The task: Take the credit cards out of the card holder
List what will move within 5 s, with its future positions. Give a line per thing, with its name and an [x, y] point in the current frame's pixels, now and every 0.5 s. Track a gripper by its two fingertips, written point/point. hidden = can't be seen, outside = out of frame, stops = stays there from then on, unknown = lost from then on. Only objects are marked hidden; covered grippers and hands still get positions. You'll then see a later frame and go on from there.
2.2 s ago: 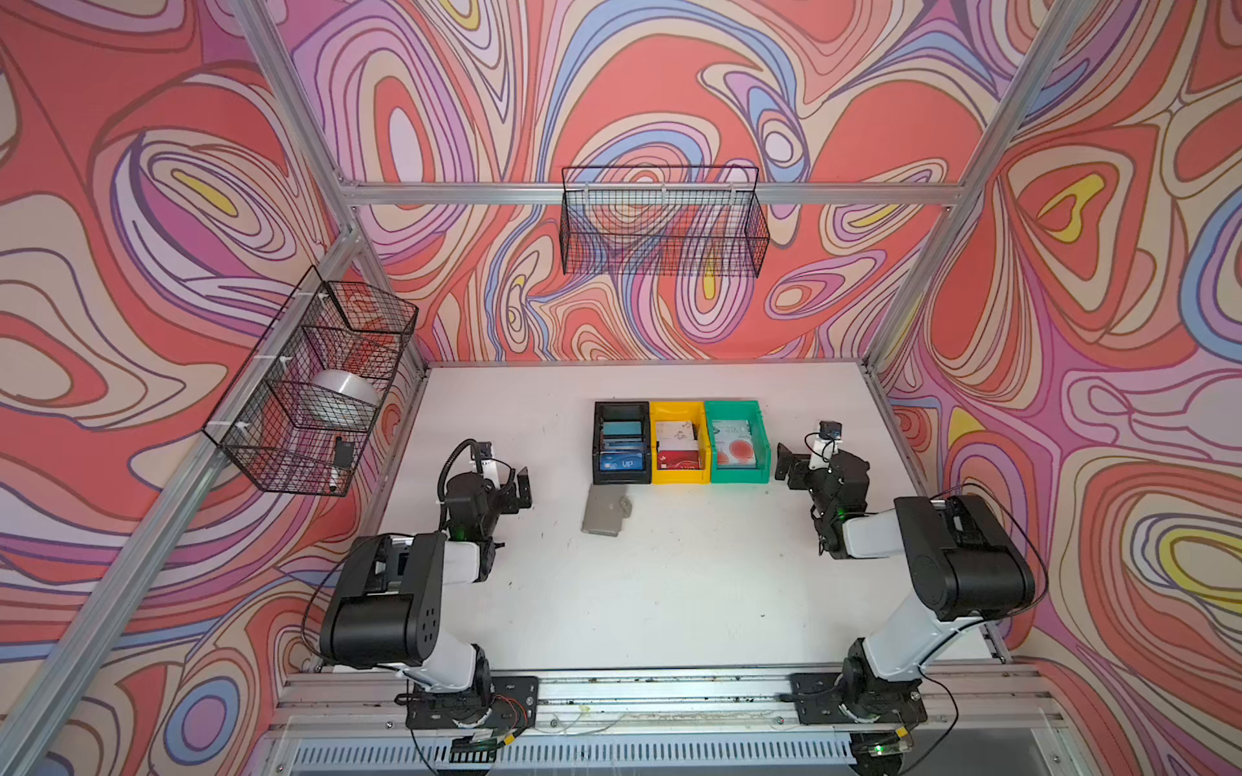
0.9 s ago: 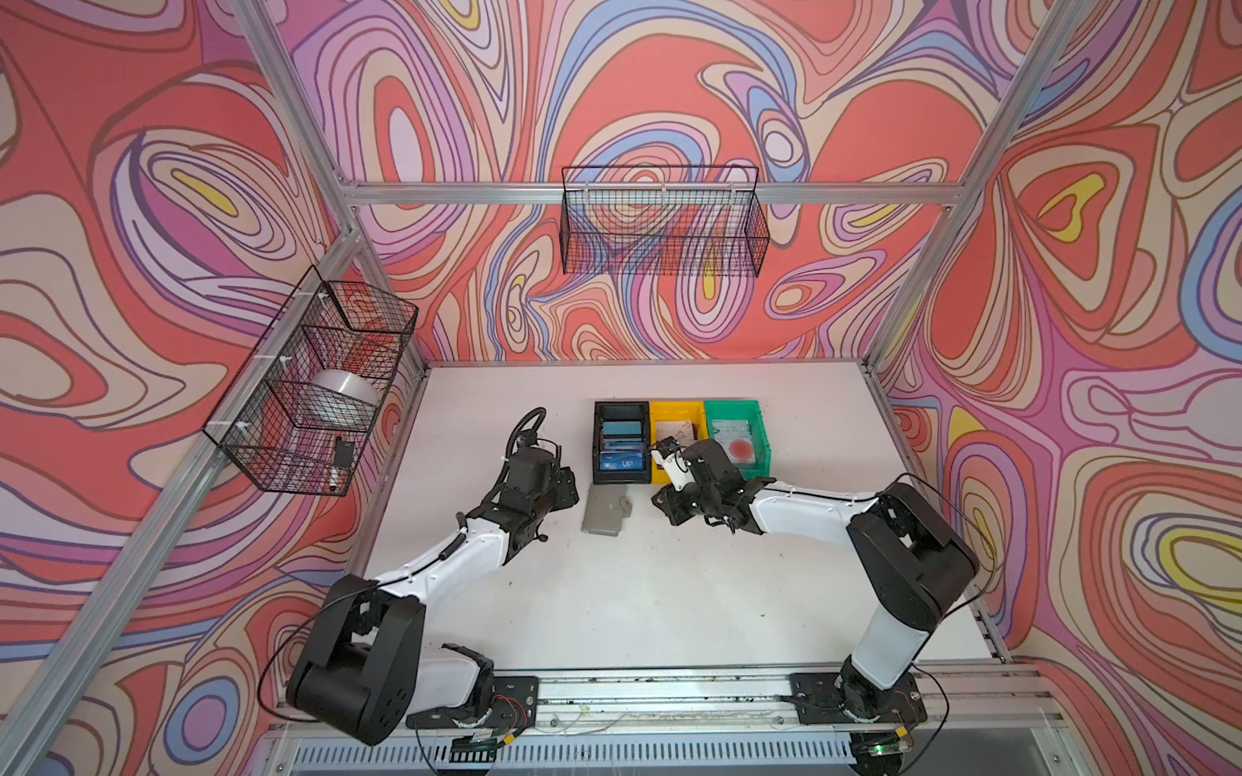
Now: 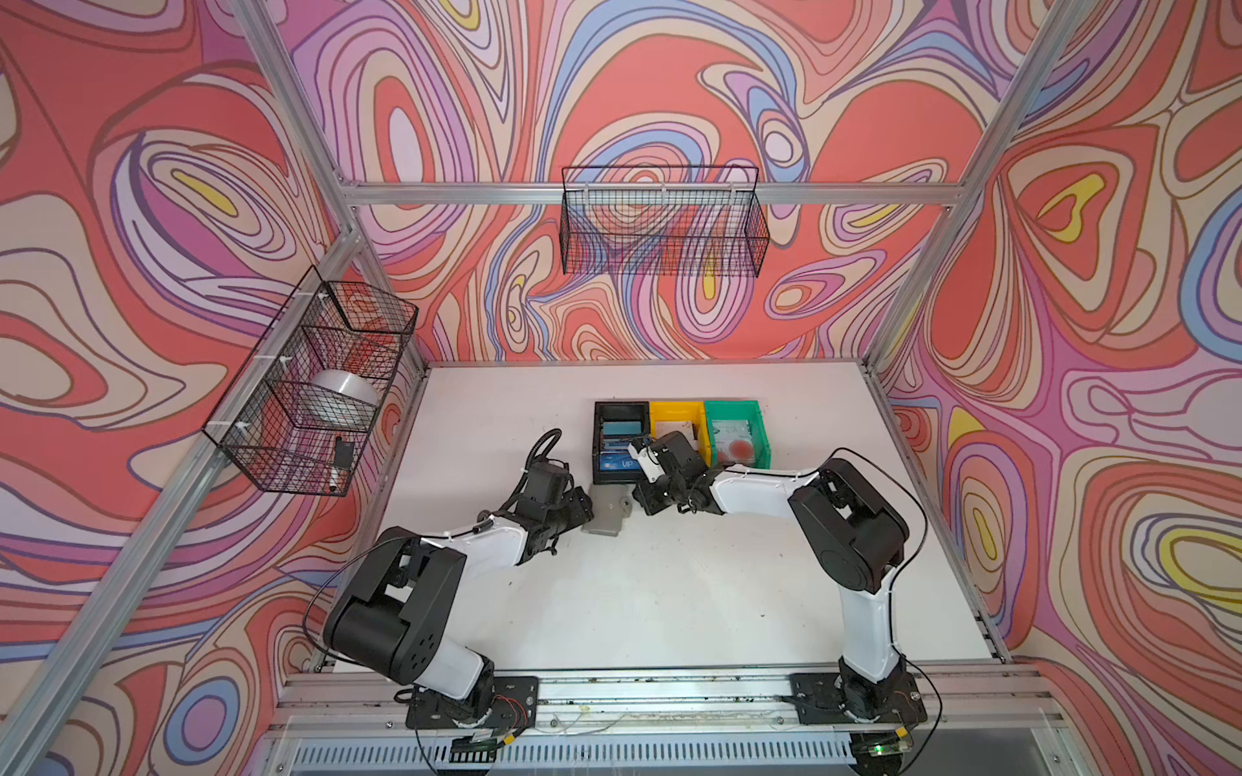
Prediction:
grey card holder: [605, 510] [603, 510] [602, 513] [607, 517] [611, 523] [606, 528] [603, 530] [601, 530] stops
robot's left gripper: [567, 512]/[591, 501] [576, 512]/[594, 505] [577, 513]/[593, 508] [591, 512]/[603, 507] [577, 510]/[588, 507] [568, 516]/[575, 513] [577, 508]/[577, 508] [583, 520]/[583, 520] [585, 531]/[591, 527] stops
robot's right gripper: [634, 495]/[640, 492] [625, 497]/[631, 493] [614, 499]/[620, 496] [603, 503]/[608, 499] [594, 511]/[598, 507] [587, 524]/[591, 521] [589, 536]/[592, 533] [599, 523]/[601, 521] [617, 527]/[620, 525] stops

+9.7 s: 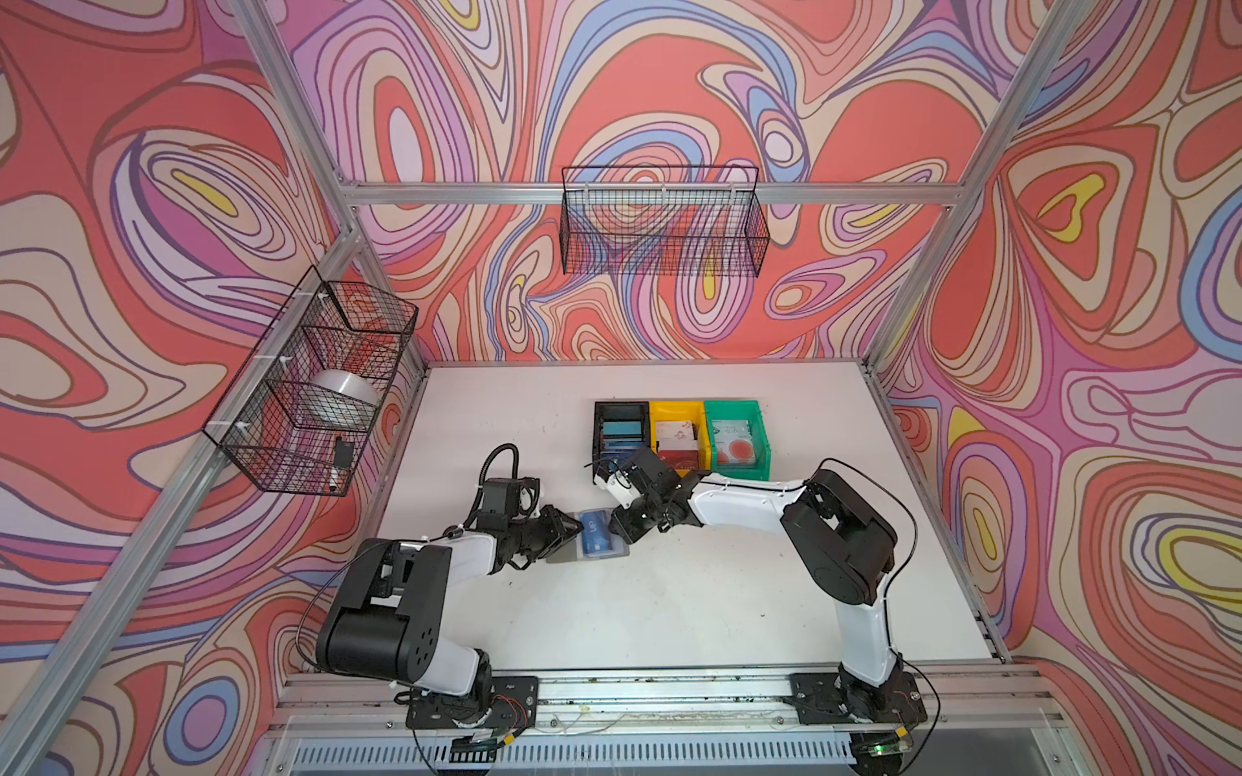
blue credit card: [596, 532] [594, 532] [594, 532] [592, 532] [581, 532] [572, 522] [580, 508] [591, 496] stops
robot's left gripper: [576, 533]/[583, 527] [578, 532]/[583, 527] [581, 530]/[582, 529] [582, 529]/[582, 529] [568, 530]/[568, 530] [559, 518]/[559, 518] [570, 500]/[570, 500] [579, 492]/[579, 492] [581, 485]/[581, 485] [579, 491]/[580, 491] [574, 501]/[579, 495]
robot's right gripper: [610, 530]/[613, 527] [608, 530]/[612, 528] [608, 530]/[611, 528] [608, 531]/[611, 528] [607, 531]/[611, 528] [608, 534]/[614, 528] [598, 507]/[609, 497] [602, 492]/[614, 485] [596, 494]/[603, 490] [601, 498]/[602, 498] [601, 501]/[601, 501]

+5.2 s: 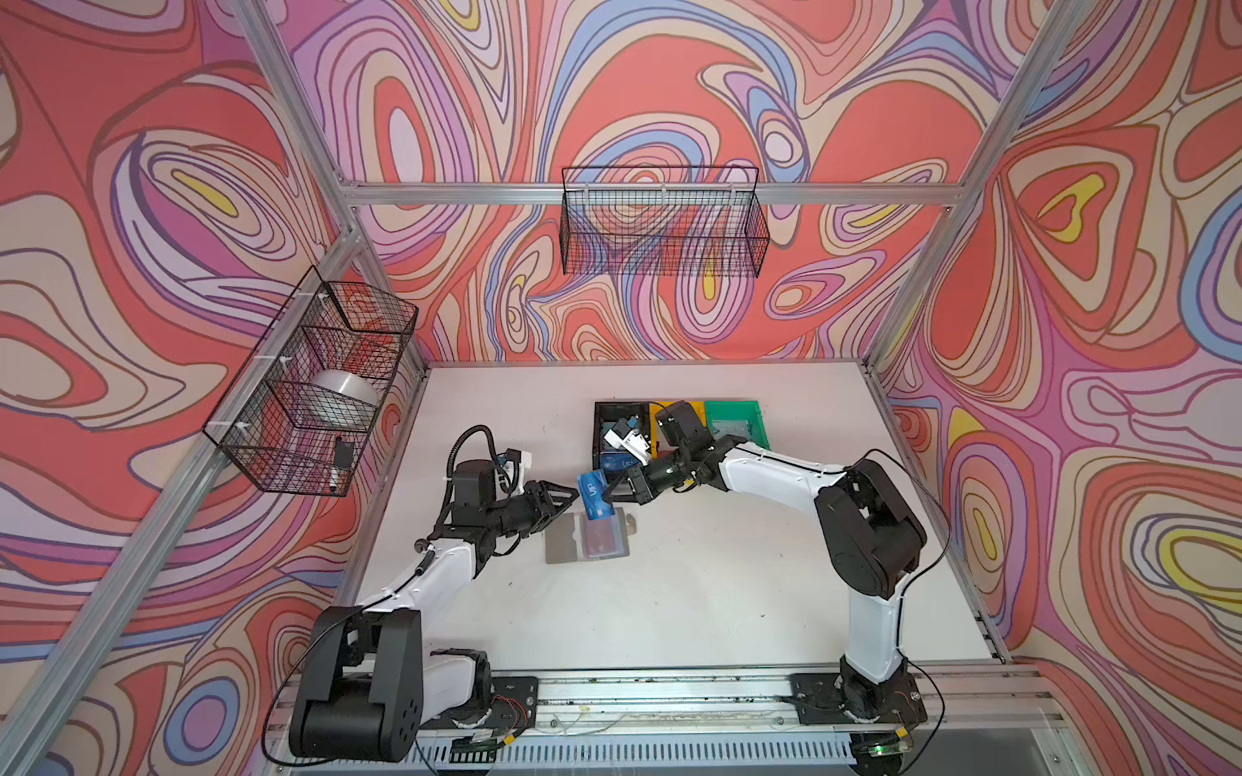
blue credit card: [596, 495] [607, 433] [622, 435] [616, 440] [610, 424] [605, 407] [604, 406] [602, 405] [603, 405] [610, 409] [621, 420]
robot's left gripper: [571, 501]/[577, 493] [569, 499]/[576, 491] [569, 500]/[576, 492] [570, 489]/[576, 482] [574, 455]/[579, 449] [590, 443]/[595, 438] [587, 433]/[592, 429] [590, 431]/[595, 427] [598, 419]/[600, 418] [605, 416]/[605, 416] [612, 419]/[612, 419]
robot's right gripper: [604, 496]/[604, 496] [616, 435]/[617, 435] [633, 436]/[634, 436] [625, 452]/[625, 452] [617, 421]/[618, 421] [611, 412]/[611, 412] [610, 411]/[610, 411] [609, 413]/[609, 413] [607, 413]/[608, 413] [608, 424]/[616, 429] [671, 384]/[678, 385]

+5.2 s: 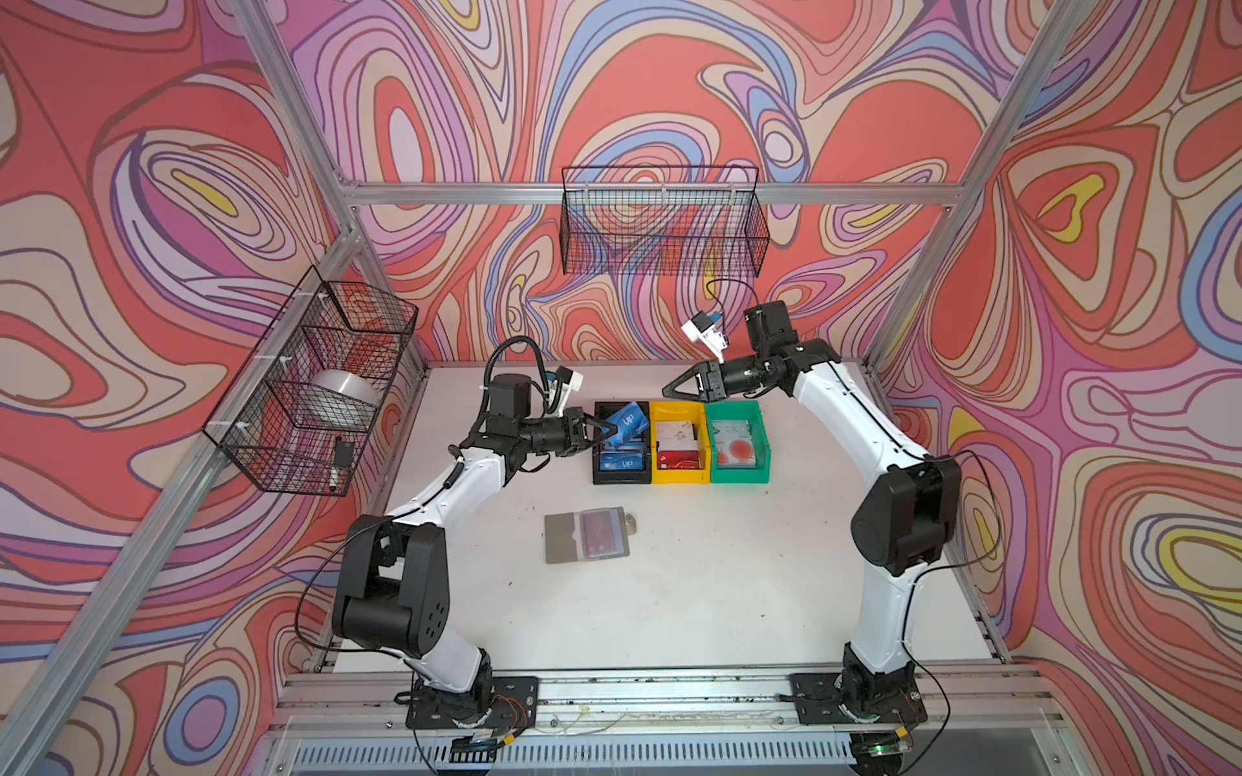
blue credit card: [625, 425] [630, 444] [633, 450] [633, 453] [633, 455] [625, 450] [623, 445] [620, 448] [620, 453] stops
robot's left gripper: [617, 431]/[617, 431] [621, 447]/[621, 447] [626, 451]/[626, 451] [626, 453]/[626, 453] [596, 449]/[604, 443] stops
robot's right gripper: [664, 392]/[668, 392] [658, 423]/[661, 424] [638, 434]/[640, 435] [639, 434]/[639, 434] [638, 437]/[638, 437] [630, 433]/[630, 433] [626, 429]/[626, 429] [620, 435]/[620, 435] stops

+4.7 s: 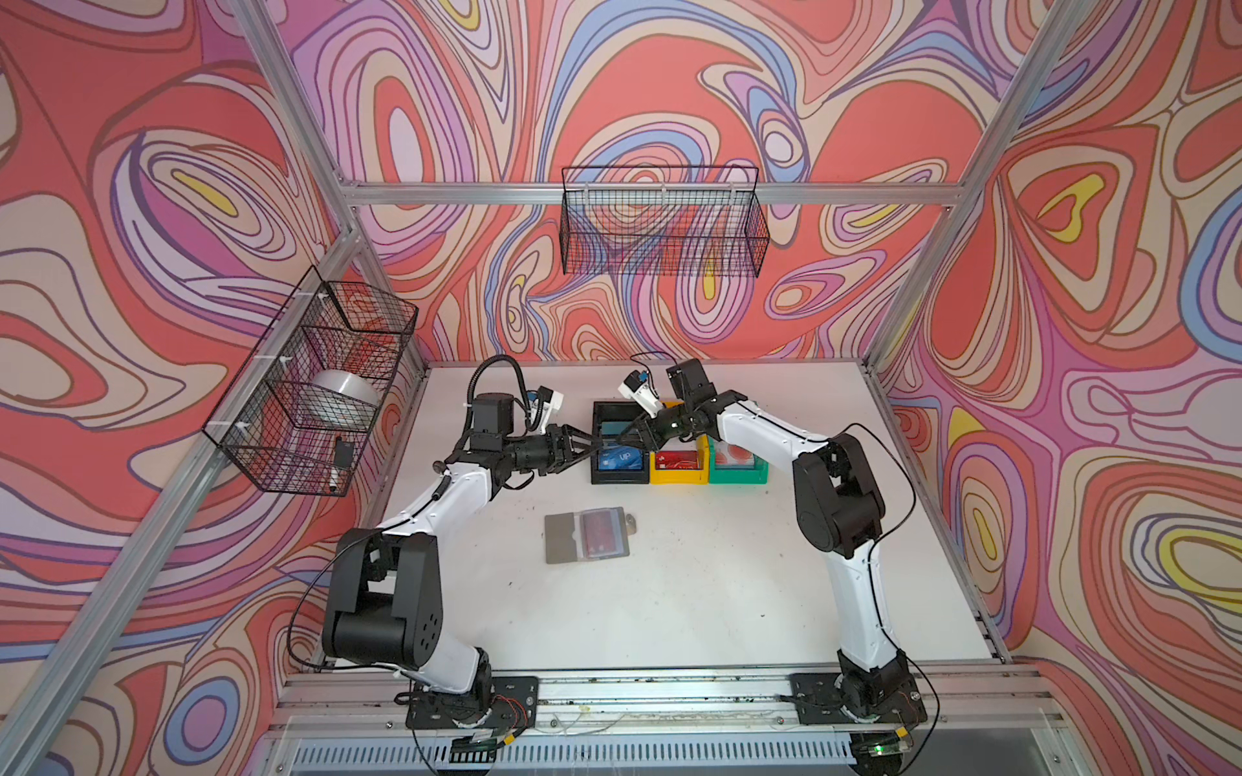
robot's left gripper: [595, 450]/[602, 444] [594, 450]/[602, 444] [579, 518]/[585, 511] [560, 524]/[566, 520] [558, 539]/[562, 535] [562, 541]/[565, 539] [565, 540]/[567, 538] [566, 521]/[576, 513] [577, 530]/[584, 523] stops
robot's right gripper: [617, 440]/[622, 436] [628, 446]/[635, 440] [612, 512]/[617, 506] [612, 534]/[615, 531] stops

